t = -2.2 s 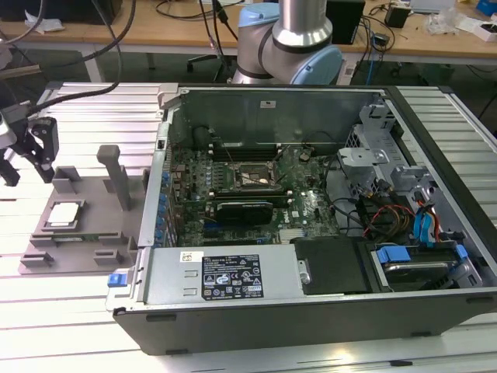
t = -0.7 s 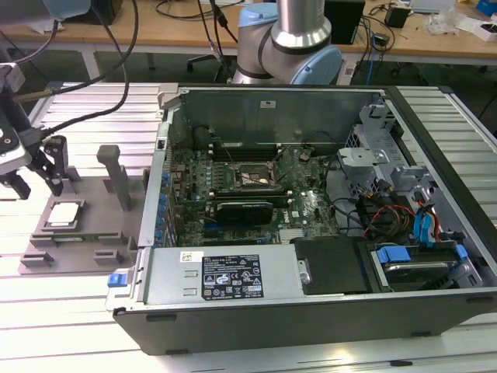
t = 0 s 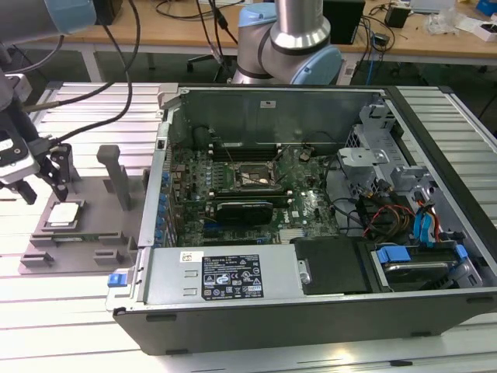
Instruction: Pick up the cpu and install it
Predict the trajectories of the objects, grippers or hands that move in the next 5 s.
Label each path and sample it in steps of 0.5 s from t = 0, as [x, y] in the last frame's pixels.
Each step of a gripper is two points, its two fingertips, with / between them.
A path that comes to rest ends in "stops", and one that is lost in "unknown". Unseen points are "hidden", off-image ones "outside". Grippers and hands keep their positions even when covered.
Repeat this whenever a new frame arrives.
gripper: [67, 202]/[38, 205] [70, 205]/[42, 209] [73, 209]/[46, 212] [76, 212]/[49, 215] [78, 214]/[51, 217] [78, 215]/[51, 218] [78, 215]/[51, 218] [81, 214]/[49, 218] stops

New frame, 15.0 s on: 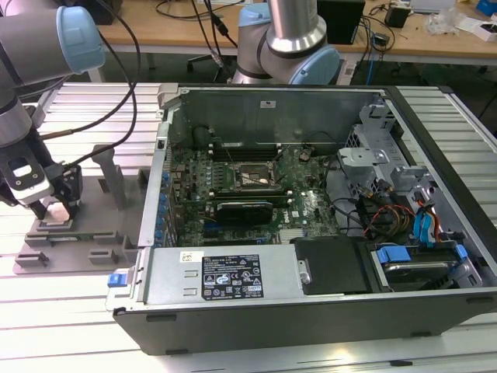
silver square CPU: [57, 213] [57, 213] [57, 213] [57, 213] [57, 213] [57, 213] [57, 212] [52, 207] [48, 201] [43, 196] [40, 192]
gripper: [75, 217]/[48, 220] [77, 216]/[45, 220] [77, 217]/[45, 220] [77, 217]/[46, 220] [75, 218]/[48, 220] [75, 218]/[48, 220] [75, 218]/[48, 220] [71, 211]/[43, 213] [68, 205]/[39, 208] [65, 201]/[36, 204] [62, 196]/[33, 199]

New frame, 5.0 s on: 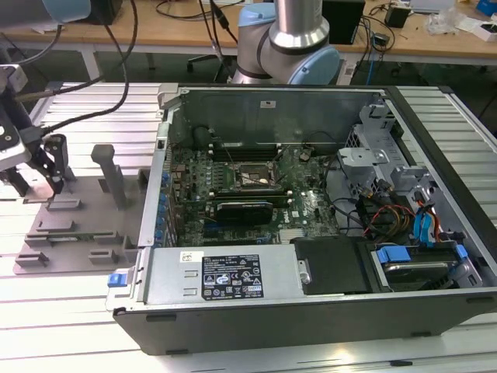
silver square CPU: [40, 192] [36, 187] [30, 180] [24, 173] [18, 164] [13, 155] [7, 146] [2, 137] [0, 125] [0, 117] hidden
gripper: [62, 196]/[33, 199] [59, 191]/[29, 194] [56, 185]/[25, 188] [52, 179]/[20, 181] [48, 172]/[15, 174] [42, 162]/[8, 164] [38, 155]/[3, 157] [32, 146]/outside [27, 137]/outside [23, 130]/outside [17, 120]/outside

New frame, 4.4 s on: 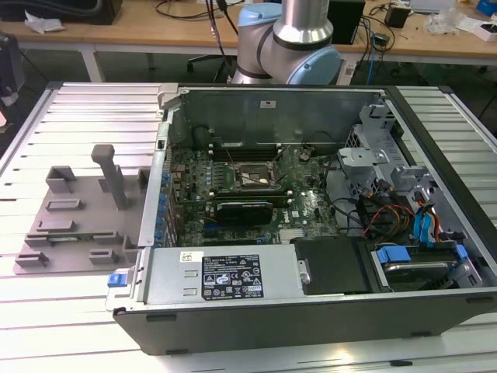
silver square CPU: [0, 117] hidden hidden hidden hidden hidden hidden [23, 92] [48, 92] [75, 92] [96, 92]
gripper: [24, 131]/outside [18, 122]/outside [12, 112]/outside [7, 104]/outside [8, 104]/outside [17, 103]/outside [38, 103]/outside [58, 103]/[19, 105] [80, 104]/[42, 105] [103, 103]/[66, 105] [126, 103]/[90, 105]

